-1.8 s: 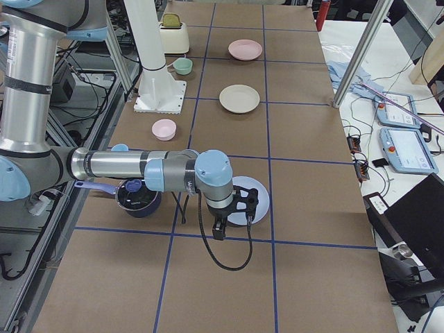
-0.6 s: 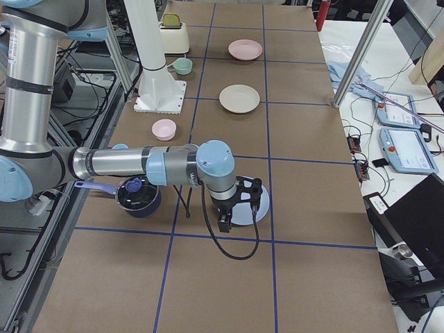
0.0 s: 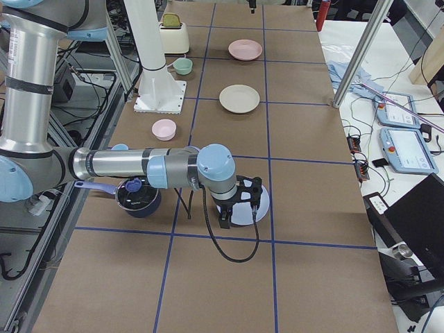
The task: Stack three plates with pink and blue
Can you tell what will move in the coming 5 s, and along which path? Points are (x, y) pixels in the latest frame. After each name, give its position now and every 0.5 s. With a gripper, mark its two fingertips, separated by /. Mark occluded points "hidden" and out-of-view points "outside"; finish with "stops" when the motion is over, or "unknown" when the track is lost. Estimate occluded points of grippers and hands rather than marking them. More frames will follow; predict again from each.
pink plate: (245, 49) (245, 49) (245, 49) (245, 49) (246, 46) (247, 43) (249, 40) (255, 49) (256, 60) (257, 66) (256, 69)
robot's left gripper: (254, 10)/(252, 15) (243, 28)/(243, 32) (243, 36)/(244, 40) (243, 41)/(243, 44) (241, 44)/(241, 44) (241, 42)/(241, 42) (247, 34)/(247, 34) (254, 46)/(254, 46) (250, 57)/(250, 57) (250, 61)/(250, 61) (250, 62)/(250, 62)
robot's right gripper: (233, 197)/(229, 222) (234, 194)/(231, 219) (234, 192)/(232, 217) (235, 191)/(232, 216) (235, 191)/(233, 215) (236, 187)/(234, 211) (241, 183)/(241, 205) (249, 184)/(251, 205) (248, 203)/(252, 224) (241, 214)/(244, 234) (239, 218)/(241, 228)

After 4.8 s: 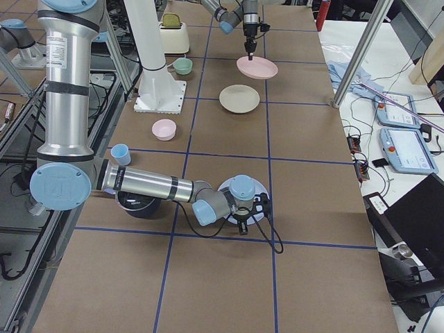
pink plate: (257, 67) (255, 71) (249, 77) (238, 87) (238, 91) (239, 94) stops
light blue plate: (242, 200) (240, 194) (240, 184) (245, 168) (249, 160) (252, 152) (254, 144) (251, 122) (248, 99) (242, 94) (240, 95)
robot's left gripper: (250, 62)/(250, 62) (249, 62)/(250, 62) (243, 71)/(243, 71) (232, 80)/(232, 80) (230, 83)/(231, 83) (234, 84)/(234, 84) (237, 78)/(241, 81) (243, 65)/(245, 68) (249, 51)/(250, 55) stops
robot's right gripper: (239, 215)/(242, 232) (240, 219)/(240, 221) (243, 207)/(243, 208) (247, 194)/(247, 196) (249, 188)/(249, 189) (249, 187)/(249, 188) (254, 170)/(254, 171) (257, 135)/(257, 136) (247, 111)/(247, 112) (239, 107)/(239, 108) (240, 103)/(239, 109)

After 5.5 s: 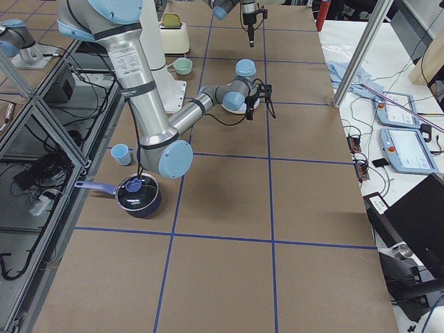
robot's left gripper: (252, 45)/(252, 49) (256, 22)/(253, 28) (255, 1)/(251, 9) outside/(250, 6) outside/(246, 2) outside stops
robot's right gripper: (252, 105)/(250, 119) (261, 134)/(262, 148) (256, 172)/(261, 189) (247, 192)/(250, 212) (245, 203)/(243, 226) (241, 207)/(238, 231) (237, 211)/(234, 236) (236, 209)/(233, 234) stops

